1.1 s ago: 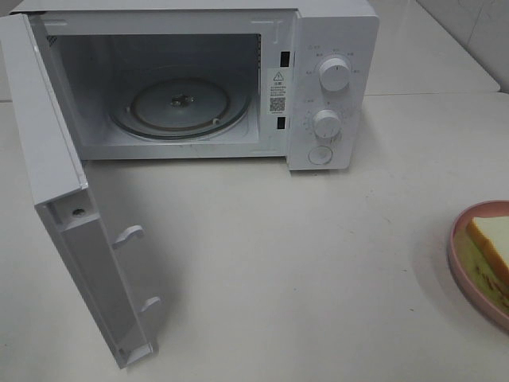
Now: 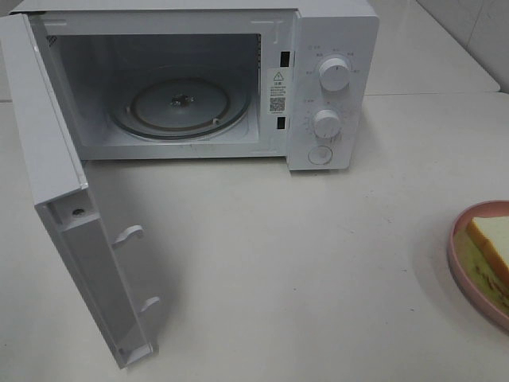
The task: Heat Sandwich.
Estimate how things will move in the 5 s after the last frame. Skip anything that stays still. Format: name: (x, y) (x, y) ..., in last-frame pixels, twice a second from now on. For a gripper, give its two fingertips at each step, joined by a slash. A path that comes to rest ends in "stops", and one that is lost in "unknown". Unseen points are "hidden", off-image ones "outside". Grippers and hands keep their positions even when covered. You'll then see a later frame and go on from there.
white microwave door: (68, 180) (68, 180) (68, 180) (68, 180) (68, 180) (73, 178) (99, 164) (134, 137) (153, 112) (161, 97) (161, 94)
black robot gripper: outside outside outside outside outside outside (65, 146)/(77, 202) (126, 132)/(143, 179) (185, 102)/(214, 141) (217, 87)/(253, 118) (227, 92)/(262, 119)

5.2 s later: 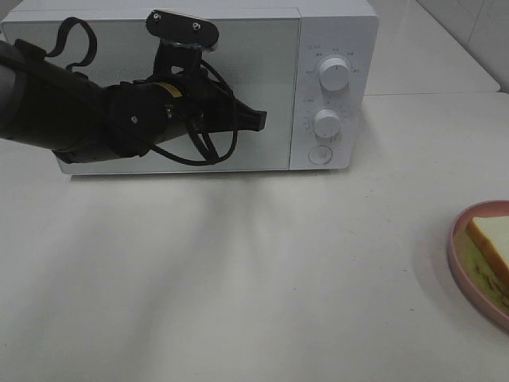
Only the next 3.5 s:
black robot gripper: (231, 94)/(266, 119) (218, 125)/(248, 150) (226, 179)/(241, 212) (124, 168)/(140, 216) outside outside outside outside

